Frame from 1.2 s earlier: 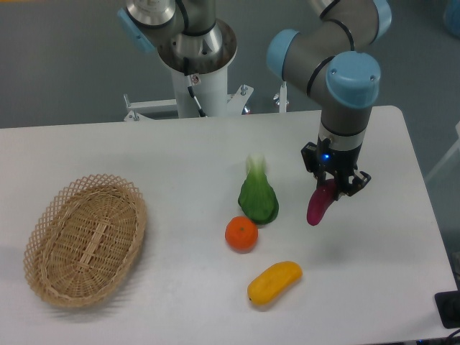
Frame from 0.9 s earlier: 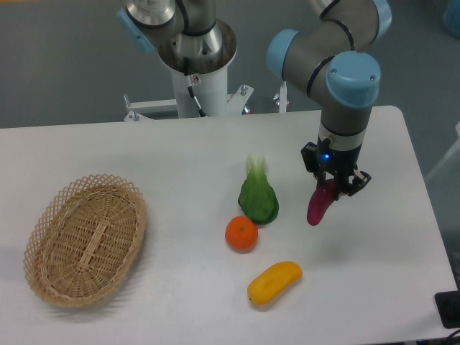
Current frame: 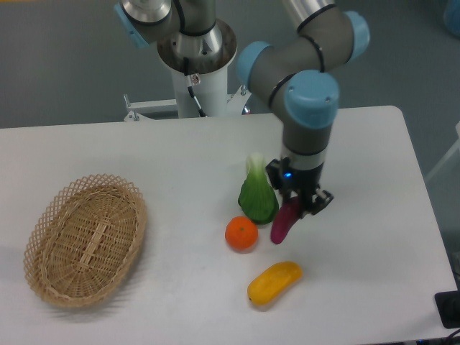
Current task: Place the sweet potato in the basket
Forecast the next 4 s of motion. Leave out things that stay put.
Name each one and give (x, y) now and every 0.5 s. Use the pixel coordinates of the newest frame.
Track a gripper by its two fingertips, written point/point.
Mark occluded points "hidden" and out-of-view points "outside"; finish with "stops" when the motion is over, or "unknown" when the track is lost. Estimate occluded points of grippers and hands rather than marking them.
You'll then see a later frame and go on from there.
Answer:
purple sweet potato: (285, 221) (233, 240) (157, 244) (96, 237) (85, 234) (94, 244) stops
gripper: (293, 209)/(292, 209) (248, 226)/(247, 226) (168, 233)/(167, 232) (108, 224)/(105, 220) (105, 230)/(90, 207) (105, 234)/(85, 204) (188, 233)/(158, 208) (275, 214)/(244, 189) (329, 195)/(299, 170)

